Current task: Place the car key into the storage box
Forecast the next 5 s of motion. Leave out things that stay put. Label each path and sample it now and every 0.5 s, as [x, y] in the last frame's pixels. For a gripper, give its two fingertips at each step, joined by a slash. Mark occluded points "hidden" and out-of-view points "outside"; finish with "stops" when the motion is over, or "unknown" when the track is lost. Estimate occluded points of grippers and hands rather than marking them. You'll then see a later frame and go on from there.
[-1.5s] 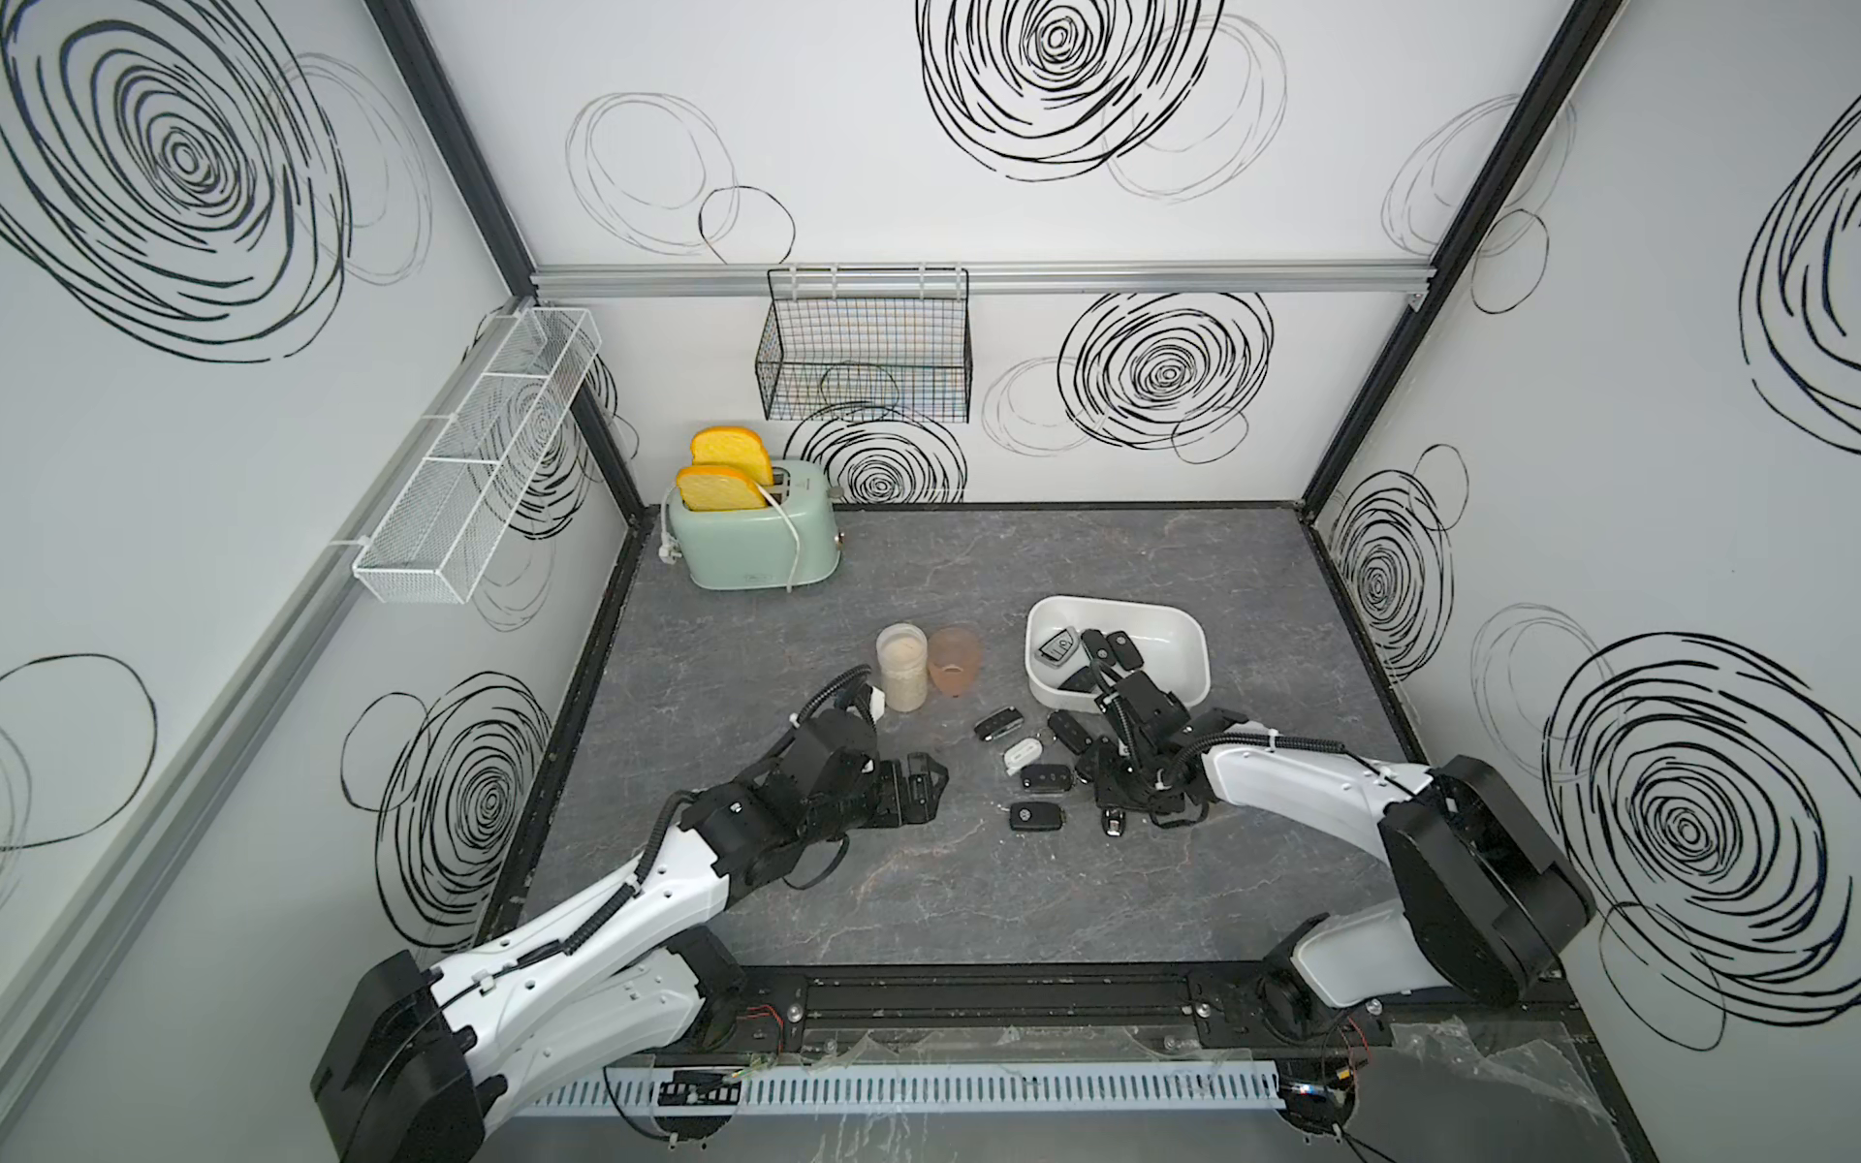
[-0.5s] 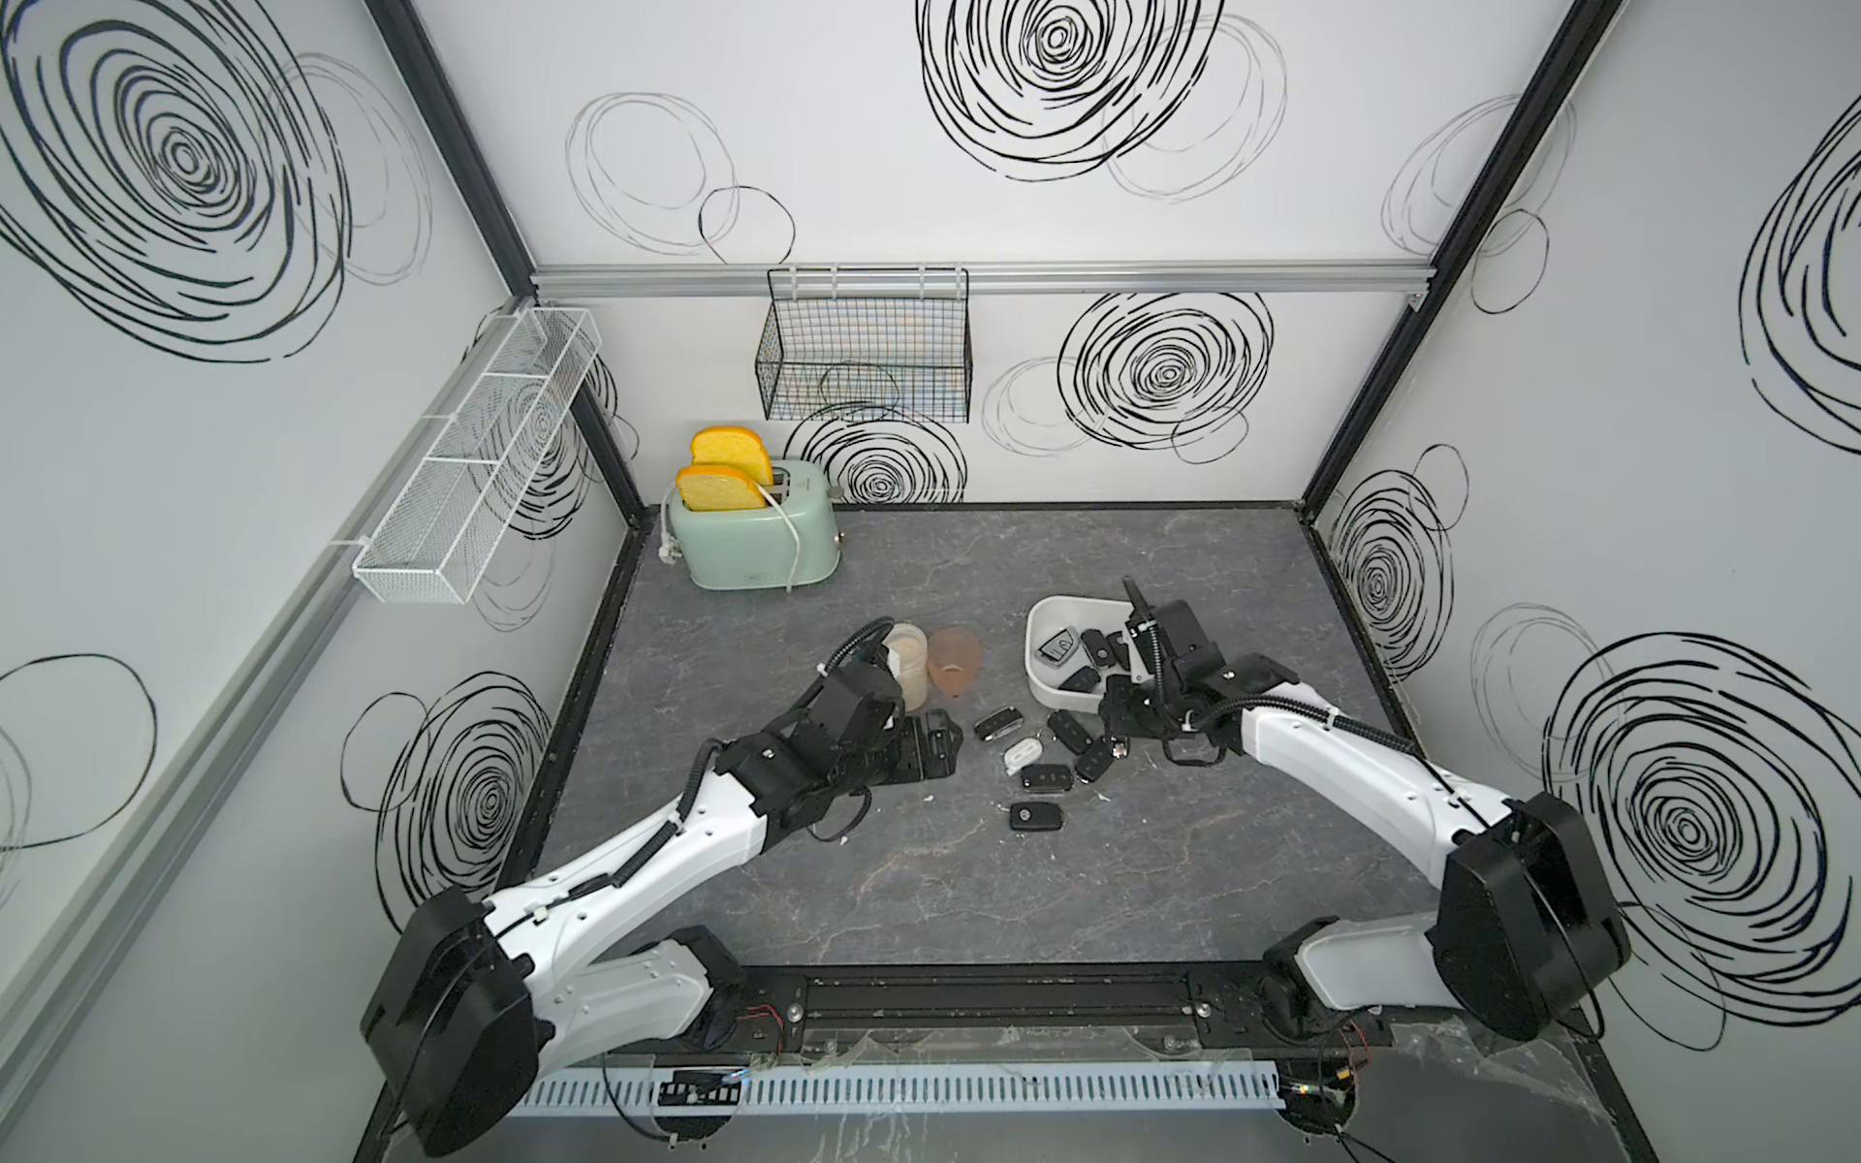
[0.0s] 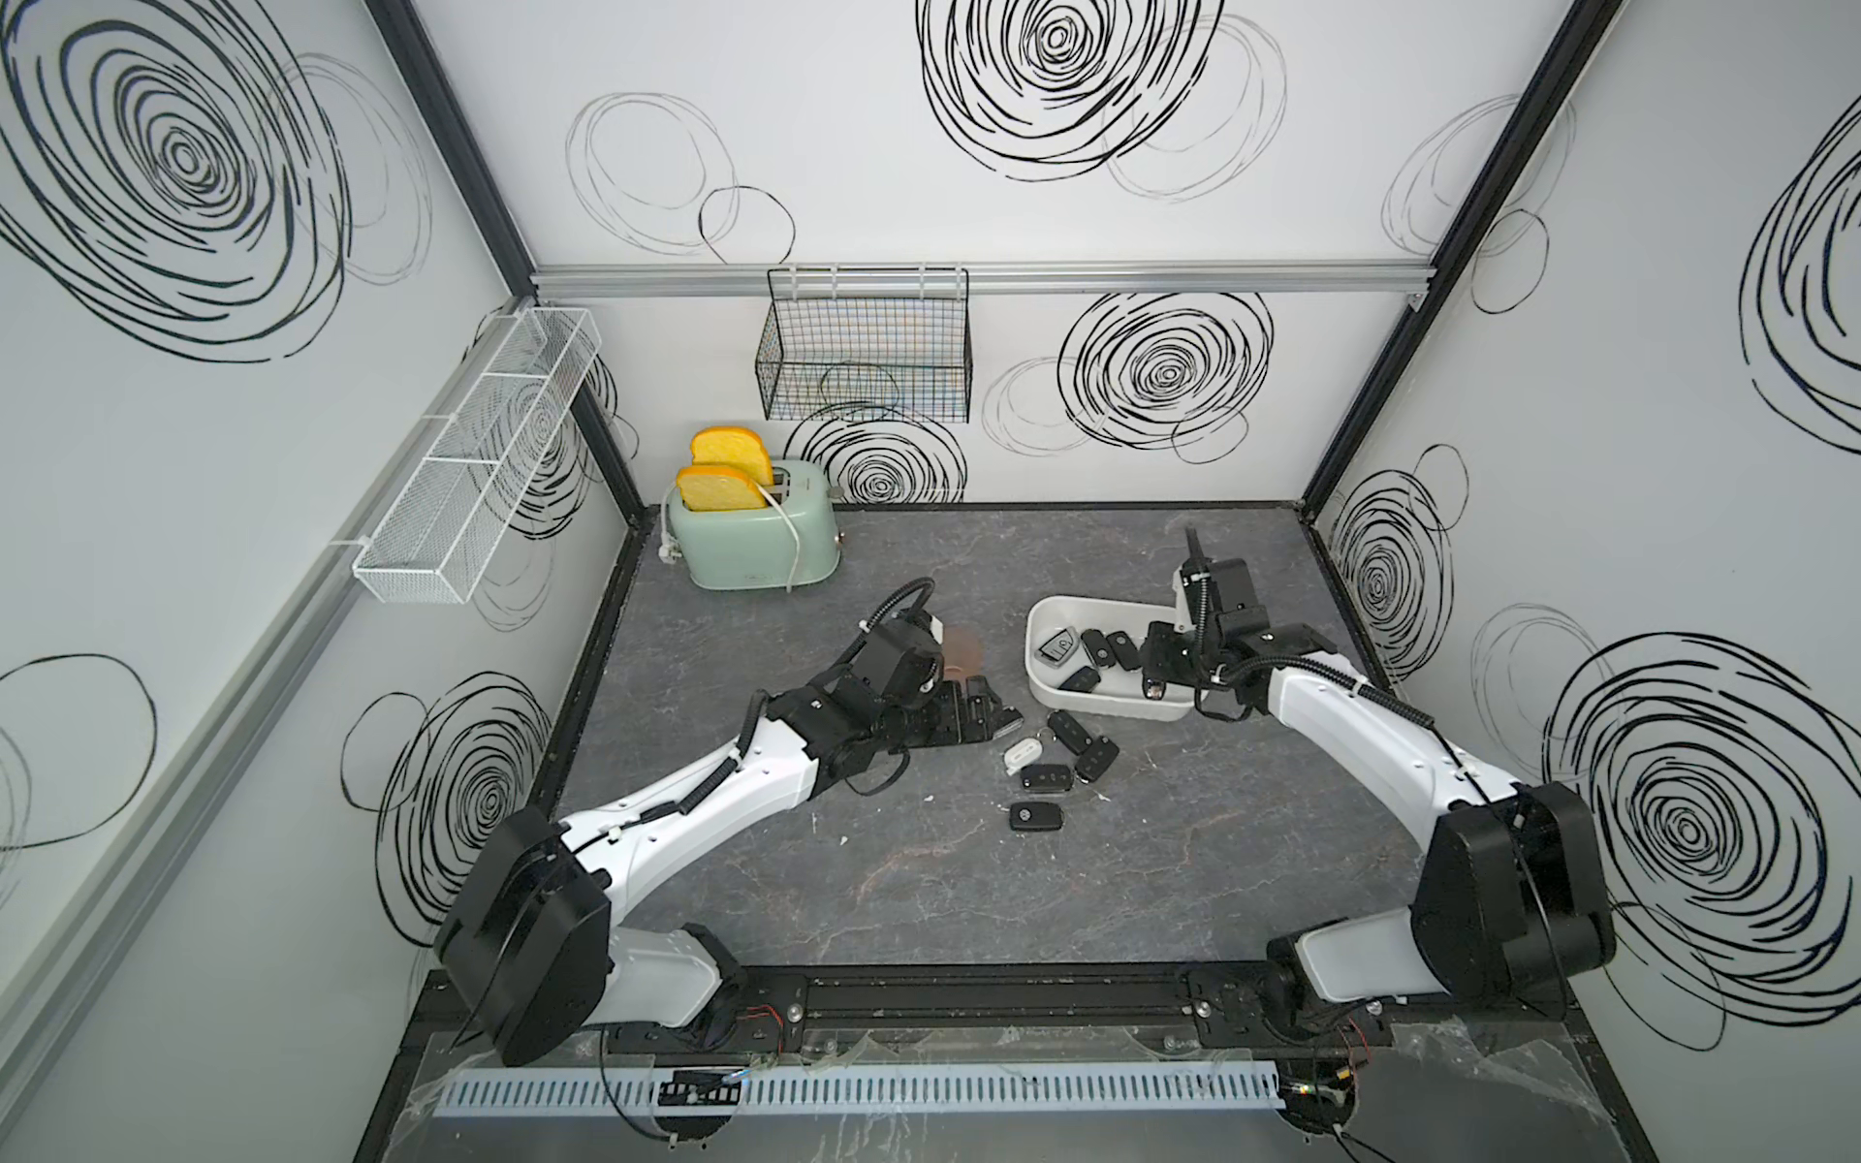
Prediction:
left gripper: [1000, 704]/[992, 736] [1005, 705]/[995, 736] [1011, 706]/[998, 736] [1016, 707]/[1000, 736] [1024, 720]/[1005, 752] [1035, 750]/[1014, 784] [1038, 756]/[1018, 790] [1038, 743]/[1019, 775] [1038, 730]/[1021, 759] stops
right gripper: [1143, 672]/[1166, 677] [1137, 663]/[1161, 670] [1130, 655]/[1156, 663] [1124, 643]/[1149, 656] [1118, 615]/[1136, 640] [1119, 625]/[1133, 654] [1119, 675]/[1136, 707] [1112, 691]/[1134, 721] [1105, 707]/[1131, 736] stops

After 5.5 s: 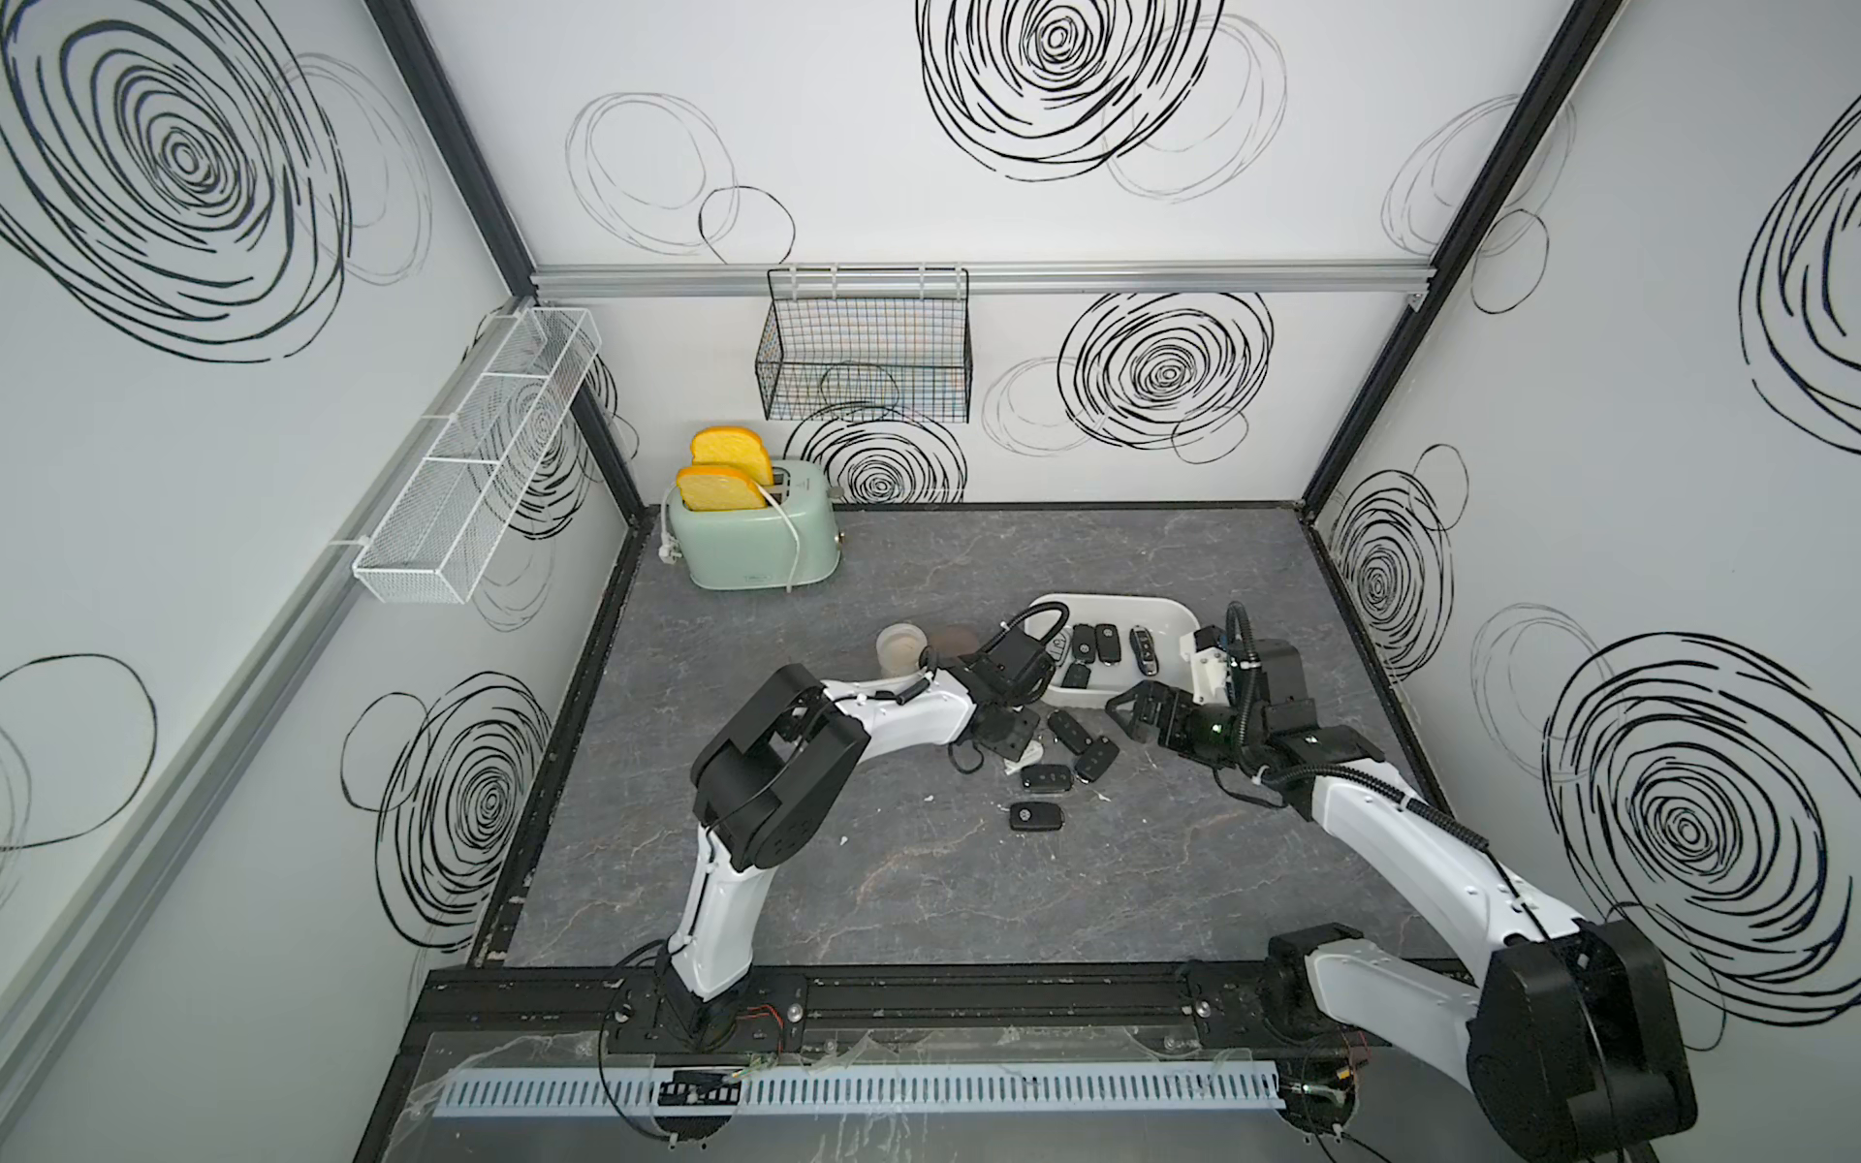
left gripper: [1029, 739]/[1015, 759] [1041, 718]/[1029, 739] [1093, 666]/[1082, 689] [1099, 645]/[1088, 669] [1093, 660]/[1082, 683] [1096, 654]/[1079, 686] [1063, 669]/[1045, 705] [1029, 683]/[1012, 724] [994, 716]/[973, 763] [982, 733]/[964, 777] [982, 736]/[963, 779]
right gripper: [1105, 709]/[1131, 739] [1105, 707]/[1131, 736] [1111, 704]/[1137, 733] [1114, 709]/[1140, 739] [1114, 712]/[1140, 741] [1114, 712]/[1140, 741] [1106, 721]/[1129, 756] [1098, 730]/[1118, 770] [1093, 736]/[1107, 779] [1080, 741]/[1100, 774] [1086, 752]/[1109, 771]

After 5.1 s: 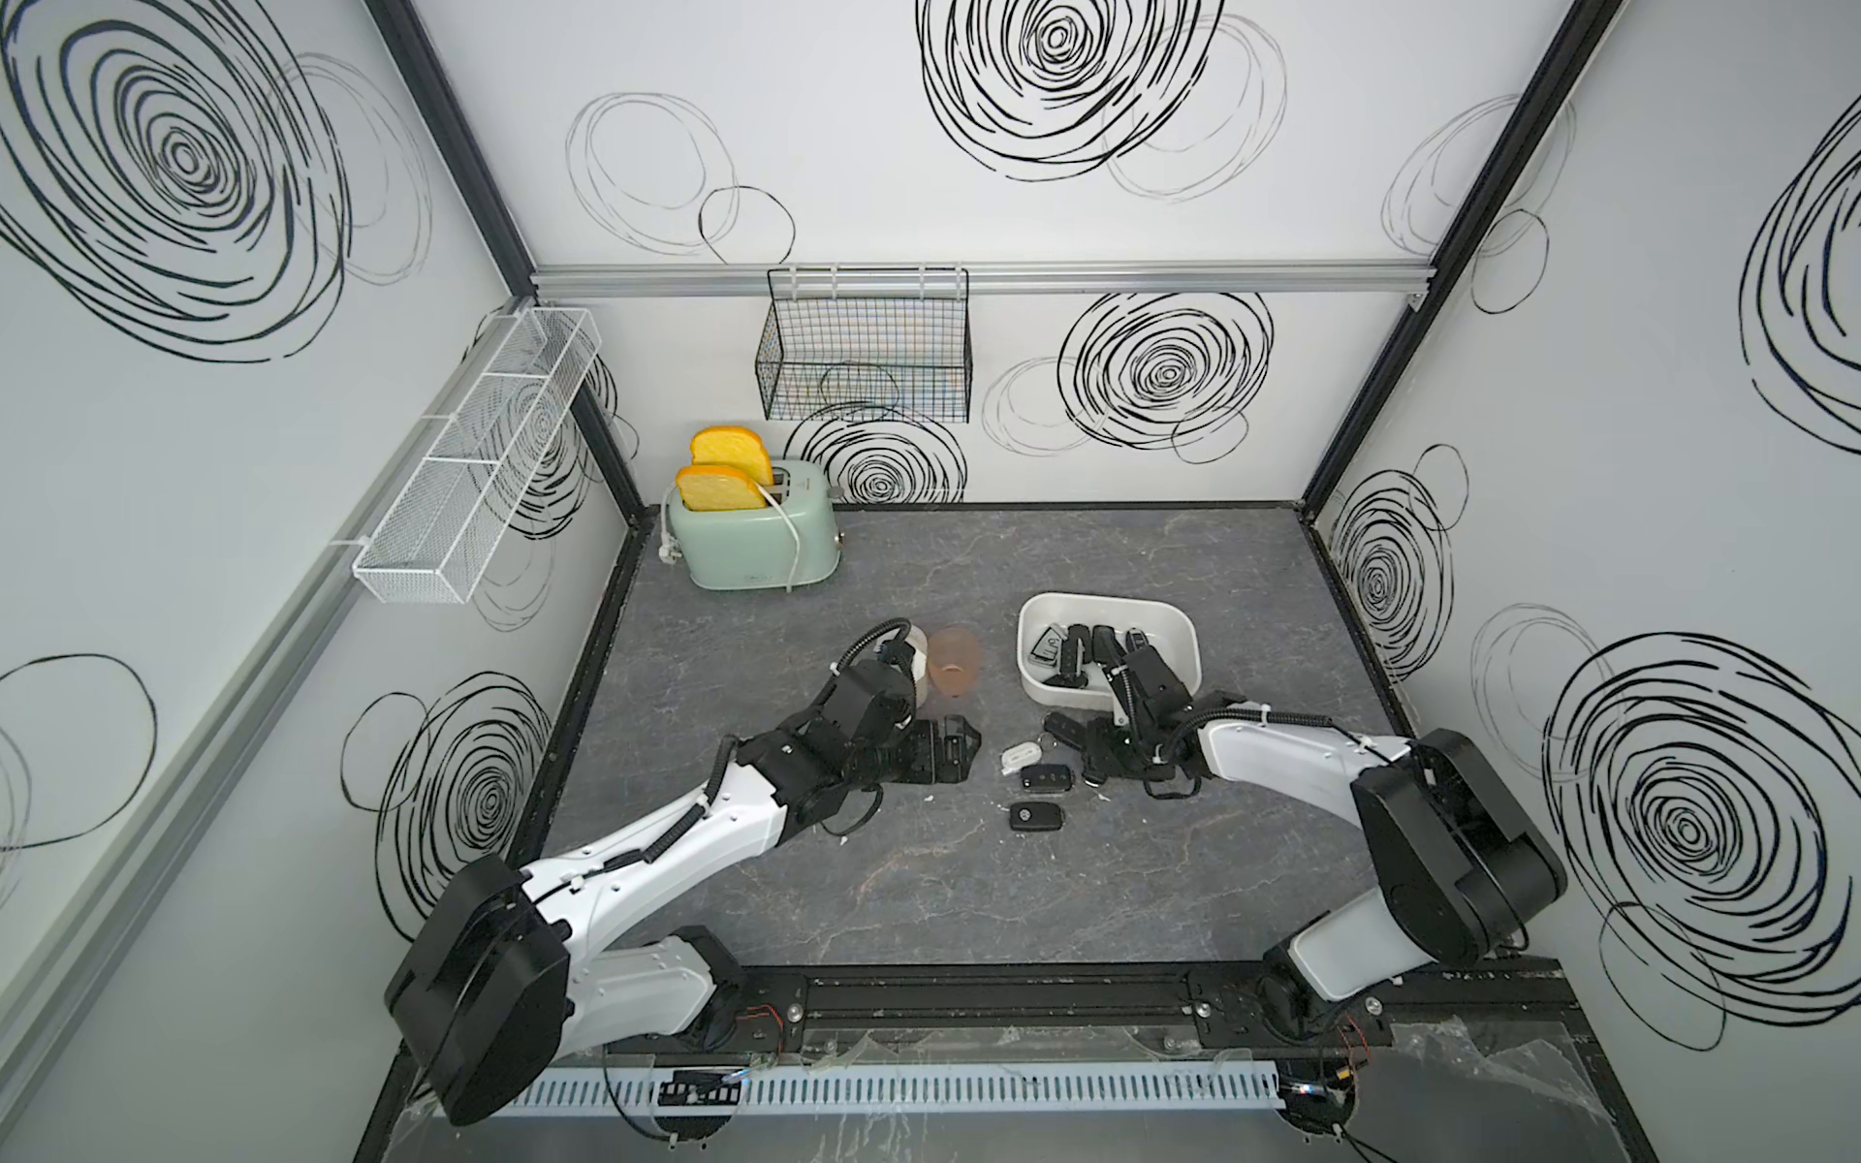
black car key: [1099, 762] [1104, 761] [1108, 759] [1135, 740] [1172, 682] [1156, 661] [1142, 670] [1120, 680] stops
left gripper: [983, 736]/[963, 779] [975, 731]/[956, 774] [963, 724]/[946, 765] [971, 716]/[953, 757] [985, 685]/[970, 726] [978, 668]/[963, 709] [962, 667]/[948, 704] [961, 675]/[946, 713] [969, 700]/[951, 737] [972, 713]/[955, 751] [969, 716]/[953, 753]
right gripper: [1088, 753]/[1111, 770] [1093, 755]/[1116, 767] [1096, 753]/[1119, 765] [1121, 734]/[1144, 746] [1160, 676]/[1181, 687] [1147, 652]/[1167, 667] [1133, 657]/[1156, 670] [1122, 638]/[1142, 665] [1099, 669]/[1117, 701] [1079, 714]/[1097, 746] [1063, 737]/[1082, 769]

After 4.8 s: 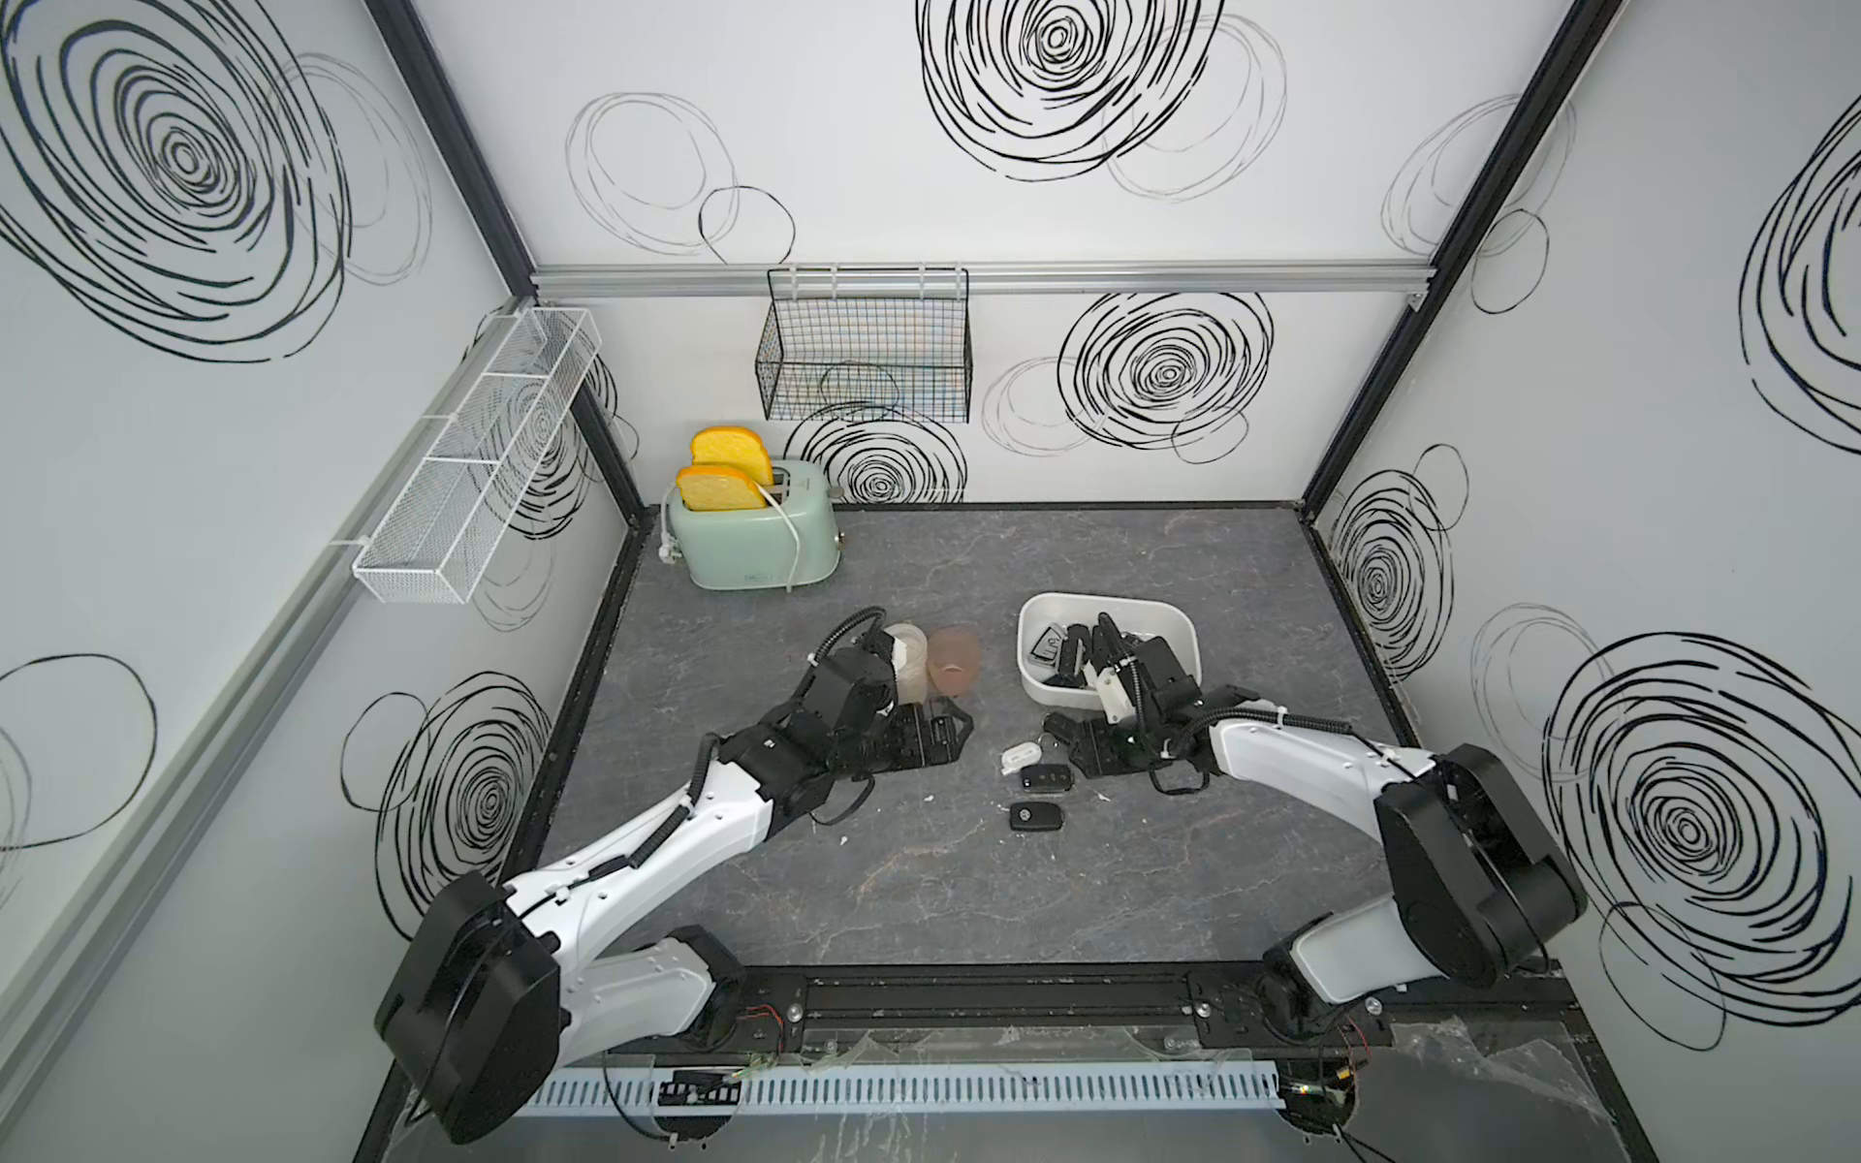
black car key: [1067, 730] [1067, 730] [1069, 728] [1074, 723] [1102, 690] [1130, 658] [1134, 641] [1121, 644] stops
left gripper: [974, 721]/[957, 759] [962, 709]/[947, 747] [957, 704]/[940, 742] [956, 700]/[938, 738] [971, 697]/[954, 735] [987, 694]/[970, 731] [996, 695]/[977, 733] [997, 707]/[977, 745] [1007, 728]/[985, 767] [1029, 759]/[1004, 796] [1032, 782]/[1007, 816]
right gripper: [1067, 741]/[1085, 773] [1058, 732]/[1079, 763] [1058, 727]/[1079, 749] [1062, 719]/[1082, 737] [1091, 685]/[1109, 703] [1120, 650]/[1136, 670] [1123, 632]/[1141, 651] [1109, 632]/[1131, 653] [1100, 617]/[1122, 643] [1123, 628]/[1140, 660] [1132, 674]/[1151, 709]

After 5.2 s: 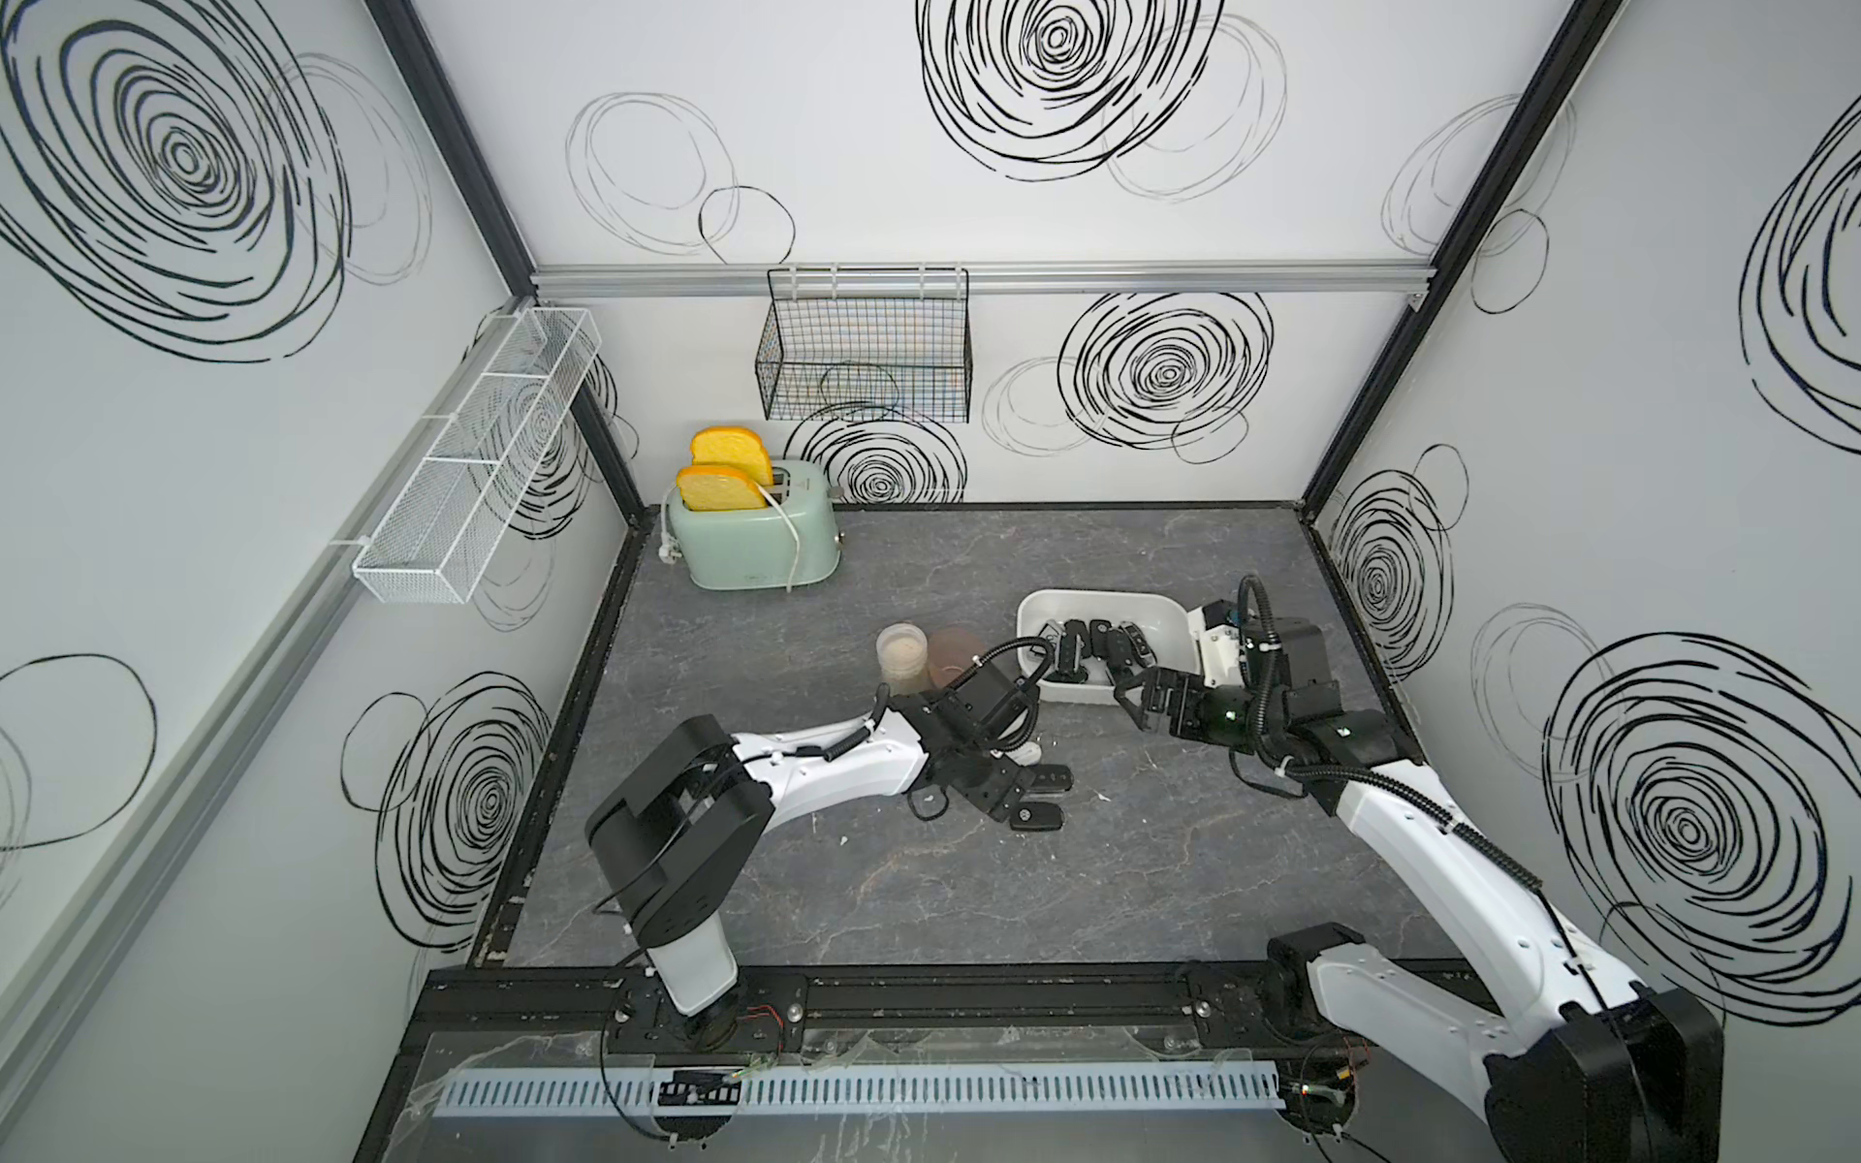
left gripper: [1024, 788]/[1000, 820] [1030, 775]/[1004, 807] [1036, 769]/[1015, 794] [1037, 765]/[1021, 785] [1036, 761]/[1021, 781] [1048, 737]/[1033, 757] [1069, 677]/[1056, 699] [1081, 637]/[1072, 660] [1092, 644]/[1082, 667] [1095, 653]/[1082, 678] [1093, 646]/[1076, 686]

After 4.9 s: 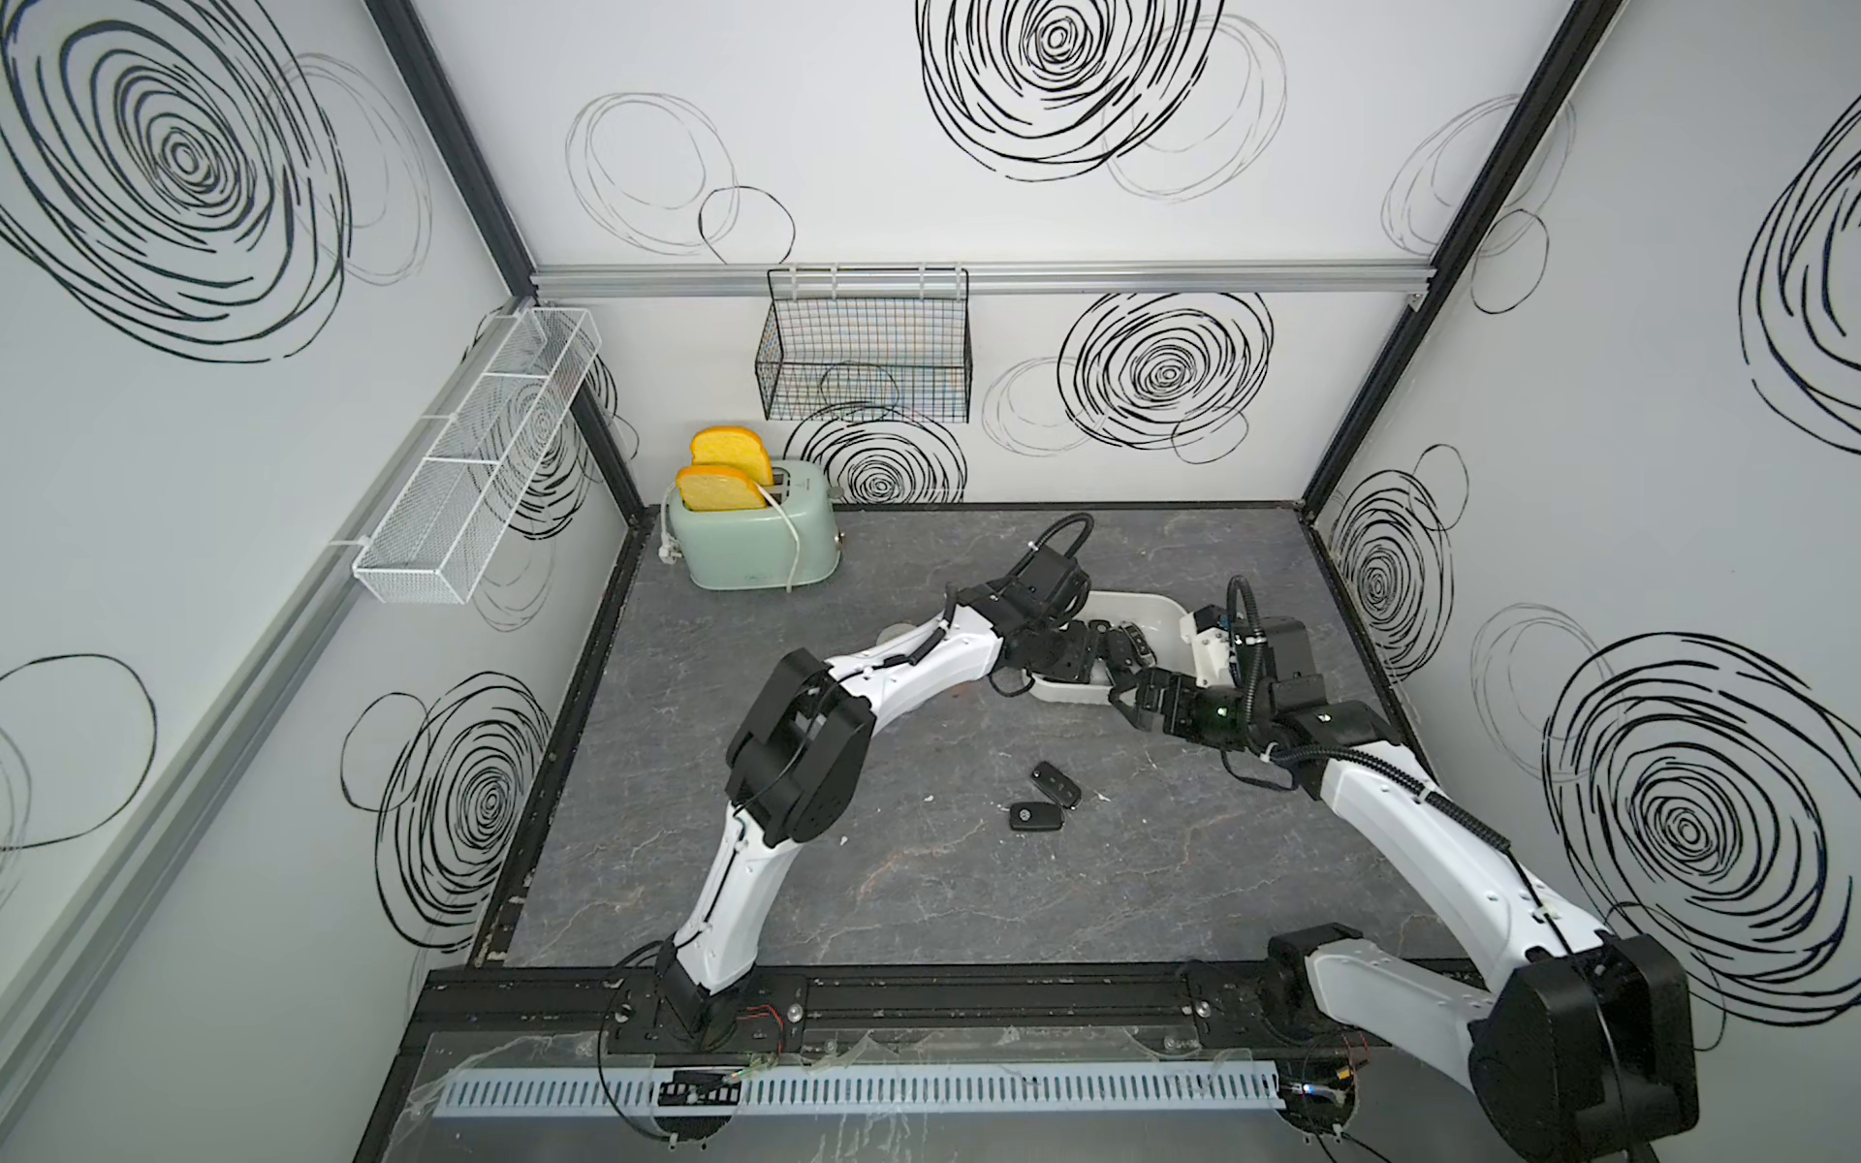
black car key: [1056, 782] [1056, 782] [1056, 782] [1056, 782] [1056, 782] [1056, 781] [1071, 740] [1110, 667] [1121, 644] [1110, 647] [1105, 648]
left gripper: [1102, 643]/[1085, 683] [1032, 669]/[1018, 707] [990, 726]/[972, 765] [966, 740]/[950, 778] [958, 734]/[942, 770] [954, 730]/[937, 764] [965, 719]/[949, 754] [981, 697]/[961, 729] [972, 687]/[954, 721] [960, 690]/[942, 725] [957, 692]/[939, 727]
right gripper: [1111, 695]/[1137, 727] [1070, 741]/[1099, 773] [1041, 767]/[1069, 801] [1035, 775]/[1061, 807] [1037, 779]/[1062, 804] [1041, 777]/[1065, 795] [1058, 735]/[1080, 754] [1100, 661]/[1118, 679] [1110, 639]/[1129, 656] [1096, 632]/[1118, 655] [1088, 625]/[1111, 654]

